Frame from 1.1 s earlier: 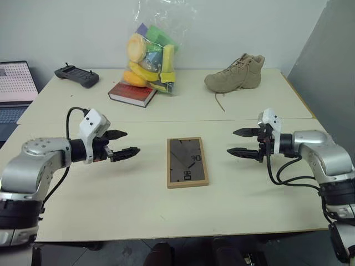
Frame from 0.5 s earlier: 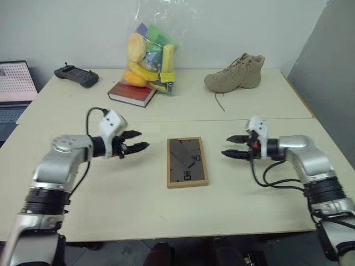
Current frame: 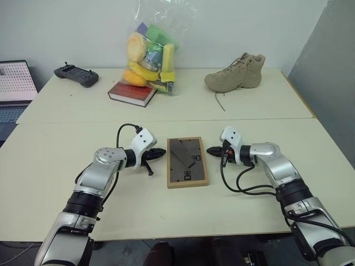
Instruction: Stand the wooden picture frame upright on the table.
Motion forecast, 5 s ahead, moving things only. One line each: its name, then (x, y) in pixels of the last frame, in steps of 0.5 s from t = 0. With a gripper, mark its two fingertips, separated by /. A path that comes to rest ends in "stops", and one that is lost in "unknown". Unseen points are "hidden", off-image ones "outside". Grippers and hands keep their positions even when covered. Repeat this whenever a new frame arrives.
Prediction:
wooden picture frame: (187, 162) (184, 164) (180, 165) (180, 169) (179, 170) (174, 170) (173, 164) (169, 134) (169, 127) (168, 132) (169, 137)
left gripper: (165, 152)/(166, 151) (166, 165)/(168, 164) (167, 176)/(170, 173) (175, 175)/(180, 172) (176, 178)/(181, 176) (180, 181)/(184, 179) (179, 179)/(183, 177) (175, 154)/(179, 152) (172, 148)/(176, 146) (172, 153)/(176, 151) (173, 158)/(177, 156)
right gripper: (206, 150)/(207, 151) (200, 152)/(201, 153) (196, 153)/(196, 155) (193, 153)/(194, 155) (215, 161)/(216, 162) (196, 172)/(196, 174) (199, 161)/(200, 163) (203, 124)/(203, 129) (169, 108)/(165, 129) (181, 112)/(176, 136) (200, 117)/(196, 140)

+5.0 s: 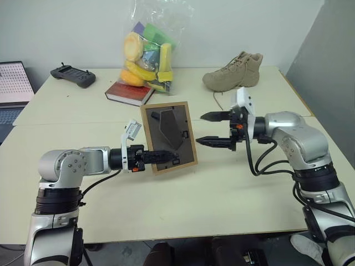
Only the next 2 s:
wooden picture frame: (169, 137) (173, 142) (177, 151) (183, 153) (180, 103)
left gripper: (173, 158)/(177, 156) (173, 162)/(177, 160) (176, 171)/(181, 168) (174, 166)/(179, 158) (137, 151)/(157, 158)
right gripper: (200, 117)/(196, 140) (200, 110)/(198, 132) (186, 120)/(188, 134) (189, 127)/(192, 135) (192, 119)/(187, 127)

